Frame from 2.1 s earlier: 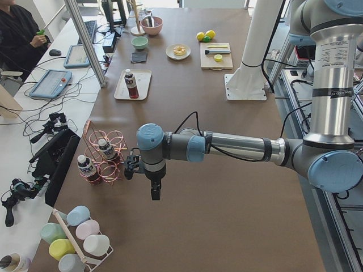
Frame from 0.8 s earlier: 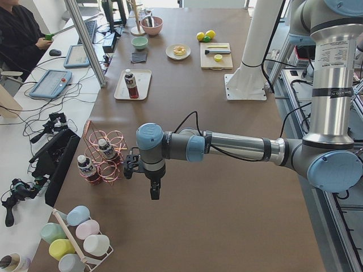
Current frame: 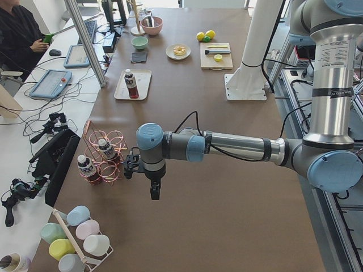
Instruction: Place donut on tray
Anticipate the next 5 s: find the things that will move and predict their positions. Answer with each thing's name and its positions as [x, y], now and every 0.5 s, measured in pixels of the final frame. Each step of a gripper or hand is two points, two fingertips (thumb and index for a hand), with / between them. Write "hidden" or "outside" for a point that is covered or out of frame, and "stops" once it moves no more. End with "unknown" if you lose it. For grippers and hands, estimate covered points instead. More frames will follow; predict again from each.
right gripper: outside outside outside outside outside outside outside [176, 33]/[178, 31] [177, 37]/[178, 34] [179, 42]/[179, 39] [179, 45]/[180, 42]
hand on the left: [42, 40]/[49, 44] [42, 39]/[48, 44] [43, 39]/[48, 44] [42, 38]/[46, 42] [41, 36]/[44, 39] [41, 33]/[43, 37] stops

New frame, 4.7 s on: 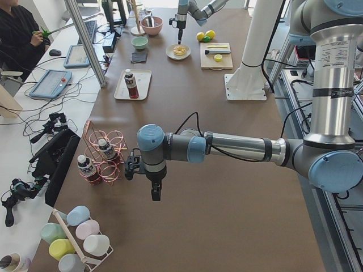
glazed donut: [179, 50] [179, 50] [179, 50] [180, 50] [178, 49] [172, 47] [165, 44] [157, 47] [146, 58] [136, 68] [136, 71]
round white plate: [178, 52] [178, 52] [178, 52] [178, 52] [177, 51] [170, 47] [163, 44] [155, 47] [143, 59] [133, 69] [133, 73]
right gripper: [179, 44]/[180, 41] [180, 45]/[180, 42] [180, 46]/[181, 43] [180, 46]/[181, 44] [178, 45]/[178, 43] [172, 42]/[173, 40] [166, 39]/[167, 37] [159, 41]/[159, 40] [149, 52]/[150, 51] [140, 63]/[142, 61] [141, 66]/[142, 64]
hand on the left: [40, 32]/[43, 35] [40, 32]/[43, 35] [40, 32]/[43, 35] [40, 32]/[43, 35] [41, 33]/[44, 37] [42, 35]/[45, 40] [42, 38]/[46, 43] [42, 40]/[46, 44] [41, 41]/[44, 45] stops
hand on the right: [48, 45]/[46, 51] [48, 45]/[46, 51] [48, 45]/[46, 51] [48, 45]/[46, 51] [47, 46]/[46, 51] [47, 47]/[45, 52] [46, 48]/[44, 53] [45, 49]/[43, 54] [43, 51]/[41, 56] stops

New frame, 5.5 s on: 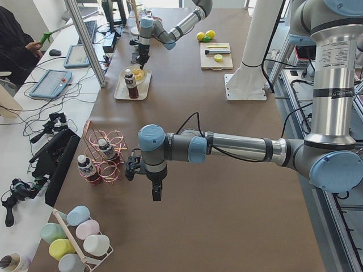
right gripper: [141, 69]/[142, 67] [141, 70]/[143, 69] [141, 71]/[144, 70] [139, 68]/[145, 67] [141, 61]/[148, 60] [149, 45]/[157, 45] [167, 31]/[170, 29] [170, 23]/[172, 21] [173, 15]/[174, 13] [175, 8]/[175, 6] outside
hand on the left: [39, 42]/[42, 45] [39, 41]/[42, 45] [39, 41]/[41, 44] [35, 35]/[39, 38] [33, 33]/[37, 36] [35, 37]/[40, 41] [35, 32]/[44, 36] [37, 32]/[45, 35] [39, 32]/[47, 35] [41, 31]/[48, 34] [41, 35]/[47, 37]

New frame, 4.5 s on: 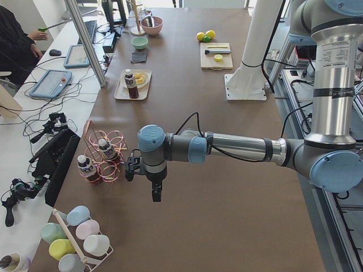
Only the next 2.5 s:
hand on the left: [41, 31]/[48, 34] [41, 34]/[47, 37] [42, 38]/[46, 40] stops

